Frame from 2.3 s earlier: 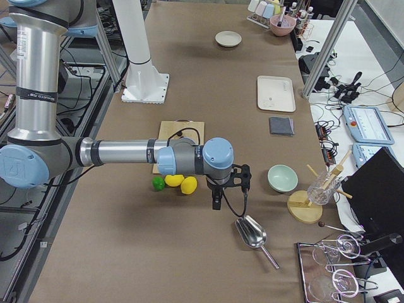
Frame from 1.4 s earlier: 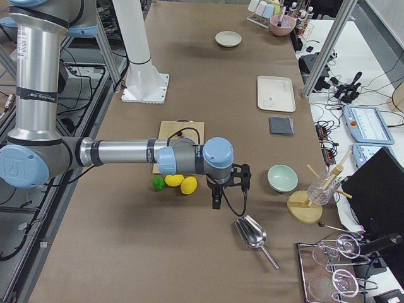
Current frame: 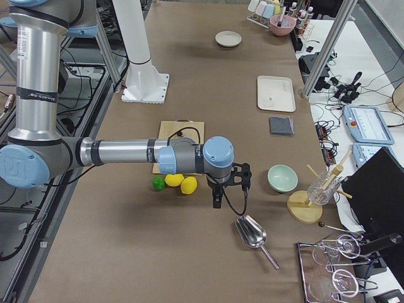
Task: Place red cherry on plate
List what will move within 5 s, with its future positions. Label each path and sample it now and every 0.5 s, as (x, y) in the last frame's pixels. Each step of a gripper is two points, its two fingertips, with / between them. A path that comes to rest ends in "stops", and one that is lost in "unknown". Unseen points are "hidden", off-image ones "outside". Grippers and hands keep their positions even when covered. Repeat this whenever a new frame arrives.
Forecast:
robot's left gripper: outside outside outside outside outside outside/(235, 1) (233, 13)/(232, 16) (229, 23)/(227, 27) (226, 28)/(224, 32) (225, 32)/(223, 34) (225, 32)/(223, 34)

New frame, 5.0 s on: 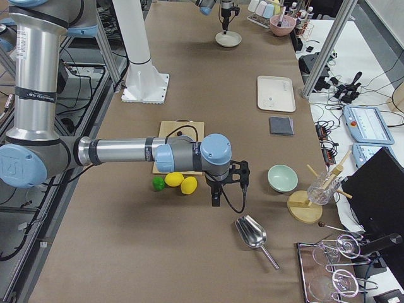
round cream plate: (229, 39) (231, 36) (234, 33) (237, 32) (240, 45) (228, 69) (219, 86) (217, 88) (216, 89) stops
robot's left gripper: (225, 32)/(223, 34) (224, 33)/(224, 34) (228, 31)/(228, 32) (237, 23)/(237, 23) (235, 39)/(236, 39) (223, 65)/(223, 65) (213, 80)/(213, 80) (211, 82)/(211, 82) (218, 70)/(221, 74) (226, 59)/(227, 63) (230, 54)/(231, 58)
robot's right gripper: (217, 179)/(216, 202) (217, 179)/(217, 201) (218, 178)/(218, 200) (218, 177)/(218, 199) (218, 177)/(218, 199) (218, 175)/(218, 198) (221, 154)/(220, 175) (218, 125)/(216, 144) (212, 115)/(211, 132) (209, 109)/(208, 125) (200, 111)/(197, 125)

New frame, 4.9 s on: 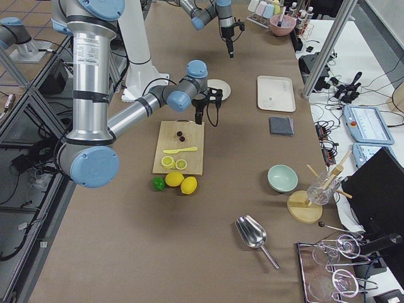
pair of dark red cherries: (181, 136) (181, 136) (181, 136) (181, 136) (181, 136) (181, 136) (180, 137) (181, 135) (184, 131) (196, 112) (209, 93)
robot's left gripper: (229, 55)/(230, 59) (231, 53)/(232, 57) (232, 51)/(234, 55) (233, 51)/(235, 55) (233, 51)/(234, 55) (232, 51)/(234, 55) (232, 51)/(234, 55) (232, 51)/(234, 55) (232, 51)/(234, 55) (233, 50)/(235, 55) (241, 43)/(240, 48)
robot's right gripper: (203, 110)/(200, 124) (197, 116)/(192, 129) (190, 124)/(183, 136) (187, 126)/(179, 138) (187, 132)/(180, 142) (186, 136)/(180, 144) (184, 136)/(179, 144) (183, 139)/(180, 143) (190, 132)/(187, 135) (200, 109)/(198, 113) (214, 89)/(212, 92)

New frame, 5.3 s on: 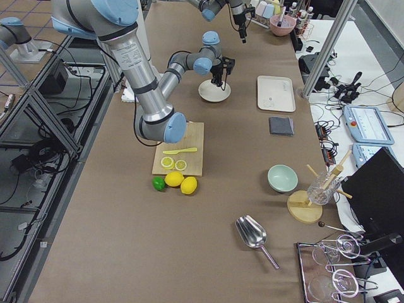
robot's left gripper: (244, 38)/(243, 44) (245, 35)/(244, 42) (246, 35)/(245, 41) (248, 28)/(247, 35) (245, 11)/(243, 17) (241, 0)/(238, 7) outside/(232, 3) outside stops
robot's right gripper: (220, 84)/(218, 87) (217, 88)/(216, 92) (218, 86)/(215, 93) (222, 83)/(219, 94) (225, 104)/(223, 118) (223, 136)/(226, 153) (222, 180)/(226, 202) (214, 203)/(217, 227) stops

